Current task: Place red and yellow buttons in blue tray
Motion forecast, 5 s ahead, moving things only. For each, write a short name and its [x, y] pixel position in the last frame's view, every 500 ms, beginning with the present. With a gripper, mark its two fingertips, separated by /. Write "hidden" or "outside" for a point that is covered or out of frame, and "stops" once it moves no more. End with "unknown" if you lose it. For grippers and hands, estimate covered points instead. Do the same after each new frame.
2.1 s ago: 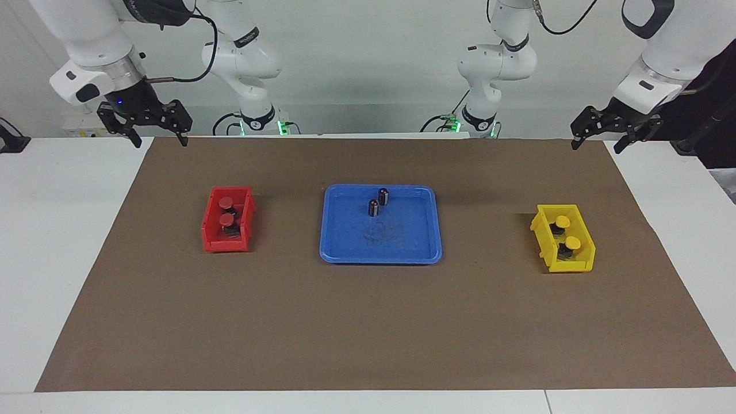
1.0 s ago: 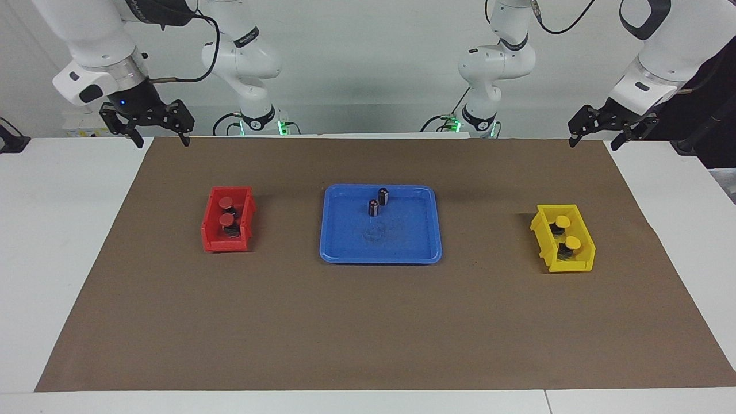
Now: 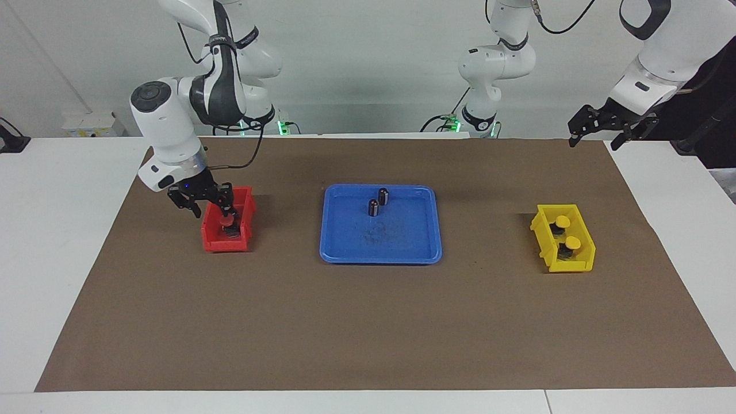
red button: [229, 224] [229, 224] [229, 224] [227, 225] [265, 218] [321, 208] [363, 221] [369, 229] stops
yellow button: [569, 247] [569, 247] [569, 247] [569, 247] [569, 247] [569, 247] [569, 247] [569, 247] [569, 242] [524, 227] [427, 228]
robot's left gripper: [574, 144]/[614, 147] [574, 144]/[614, 147] [574, 144]/[614, 147] [575, 144]/[614, 147] [586, 154]/[625, 155] [579, 207]/[607, 206] [571, 237]/[593, 235] [566, 242]/[587, 240] [567, 246]/[581, 244] [525, 227]/[540, 225] [413, 228]/[427, 226]
robot's right gripper: [200, 217]/[226, 216] [214, 223]/[237, 222] [215, 223]/[237, 221] [219, 225]/[234, 223] [206, 206]/[222, 204] [303, 203]/[319, 203] [358, 220]/[372, 221] [361, 227]/[378, 228] [297, 211]/[333, 213] [212, 193]/[246, 190] [210, 204]/[238, 201]

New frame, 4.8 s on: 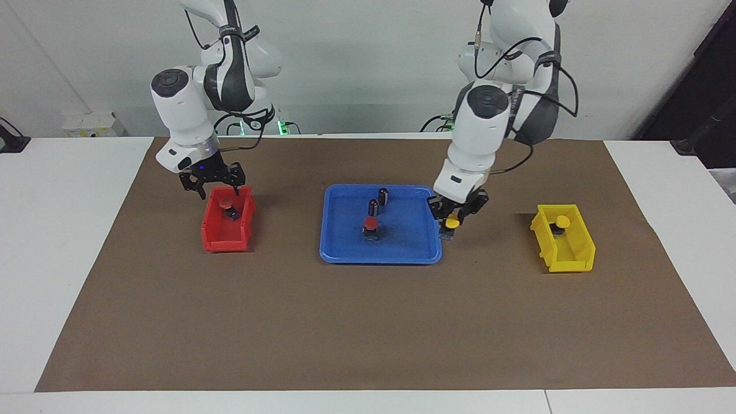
red button: [229, 208] [229, 208] [229, 208] [228, 208] [275, 200] [326, 219] [343, 227] stops
yellow button: [450, 227] [405, 229] [398, 231] stops
yellow button: [560, 227] [560, 227] [560, 227] [560, 227] [560, 227] [560, 227] [560, 227] [573, 217] [513, 210] [449, 217] [428, 228]
robot's left gripper: [443, 227]/[458, 224] [398, 229]/[411, 228] [392, 233]/[409, 230] [447, 204]/[481, 197] [575, 203]/[609, 200] [564, 223]/[585, 221] [555, 224]/[575, 223] [566, 221]/[579, 219] [520, 204]/[536, 202] [435, 219]/[449, 217] [423, 227]/[436, 225]
robot's right gripper: [205, 198]/[237, 195] [213, 208]/[238, 206] [217, 207]/[238, 205] [219, 206]/[233, 204] [254, 196]/[270, 195] [338, 222]/[352, 222] [335, 224]/[349, 225] [286, 210]/[322, 214] [182, 162]/[222, 166] [136, 155]/[177, 158] [130, 154]/[171, 157]

